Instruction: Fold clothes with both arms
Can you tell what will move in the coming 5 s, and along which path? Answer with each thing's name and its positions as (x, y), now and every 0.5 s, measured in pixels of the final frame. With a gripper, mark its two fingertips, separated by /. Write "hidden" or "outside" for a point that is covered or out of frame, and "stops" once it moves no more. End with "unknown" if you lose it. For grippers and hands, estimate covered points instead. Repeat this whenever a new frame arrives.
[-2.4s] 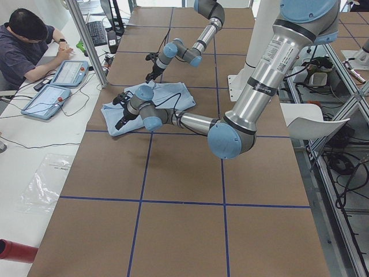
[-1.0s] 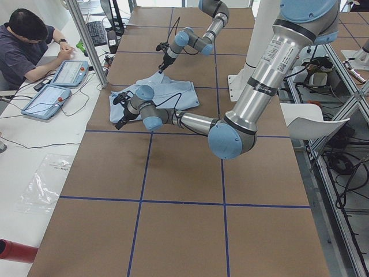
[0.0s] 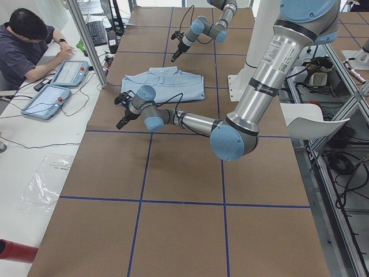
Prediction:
robot's left gripper: (119, 128)/(129, 120) (119, 128)/(129, 120) (120, 128)/(130, 119) (121, 129)/(131, 120) (121, 129)/(131, 120) (121, 130)/(131, 121) (122, 130)/(131, 120) (122, 129)/(131, 120) (122, 129)/(132, 120) (122, 129)/(132, 120) (127, 122)/(137, 113)
robot's right gripper: (173, 62)/(174, 60) (174, 61)/(178, 54) (173, 74)/(175, 65) (171, 85)/(173, 75) (173, 87)/(174, 76) (173, 87)/(174, 76) (173, 87)/(174, 75) (174, 83)/(175, 72) (174, 69)/(174, 58) (175, 54)/(174, 43) (176, 53)/(175, 43)

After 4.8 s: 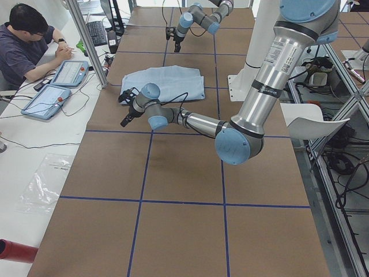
robot's left gripper: (123, 126)/(133, 116) (144, 114)/(152, 103) (177, 106)/(181, 94) (195, 100)/(196, 89) (200, 100)/(200, 92) (200, 96)/(200, 96) stops
robot's right gripper: (176, 53)/(175, 42) (178, 52)/(178, 44) (180, 50)/(181, 44) (180, 50)/(181, 45) (181, 51)/(181, 45) (181, 52)/(183, 47) (188, 62)/(193, 58) (195, 73)/(202, 70) (197, 76)/(204, 73) (198, 79)/(205, 76) (198, 80)/(204, 78)

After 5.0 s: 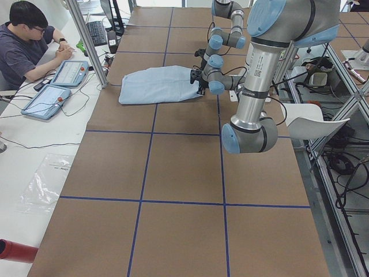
light blue shirt: (162, 85) (163, 85) (163, 84) (169, 83) (175, 82) (173, 83) (171, 84) (169, 84) stops
robot's left gripper: (198, 93)/(198, 93) (198, 93)/(198, 93) (199, 90)/(199, 90) (204, 81)/(204, 80) (211, 72)/(211, 72) (203, 76)/(203, 76) (181, 78)/(181, 78) (160, 84)/(160, 83) (150, 89)/(150, 89) (148, 94)/(148, 93) (147, 93)/(149, 90)
robot's right gripper: (198, 80)/(204, 78) (199, 79)/(200, 79) (200, 76)/(200, 76) (208, 63)/(208, 63) (211, 54)/(212, 54) (196, 53)/(197, 53) (175, 57)/(175, 57) (166, 65)/(166, 65) (160, 70)/(161, 70) (157, 74)/(157, 74) (153, 73)/(156, 72)

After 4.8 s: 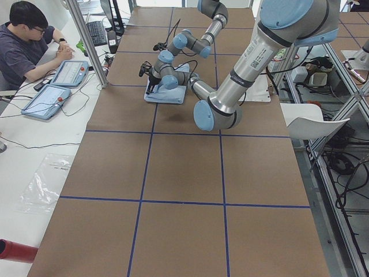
robot's left gripper: (148, 93)/(148, 92) (147, 95)/(151, 86) (151, 101)/(155, 91) (152, 102)/(157, 93) (151, 102)/(157, 94) (148, 102)/(152, 94) (139, 104)/(140, 94) (136, 99)/(138, 88) (143, 96)/(147, 85) stops
robot's right gripper: (154, 74)/(157, 73) (150, 71)/(156, 67) (153, 66)/(159, 61) (154, 65)/(159, 60) (154, 66)/(160, 61) (154, 66)/(160, 61) (155, 67)/(161, 61) (157, 68)/(163, 63) (174, 70)/(179, 65) (183, 72)/(187, 67) (184, 73)/(188, 68)

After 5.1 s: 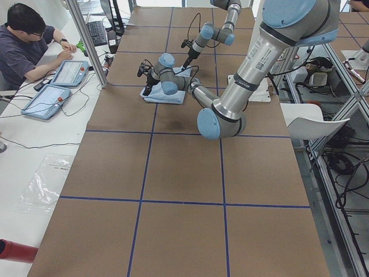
robot's left gripper: (144, 95)/(148, 84) (150, 96)/(155, 86) (152, 102)/(161, 93) (153, 132)/(162, 121) (154, 160)/(163, 145) (170, 192)/(177, 172) (176, 200)/(181, 180) stops
robot's right gripper: (183, 71)/(187, 66) (174, 56)/(177, 49) (168, 30)/(169, 23) (177, 9)/(175, 2) (189, 6)/(189, 1) stops

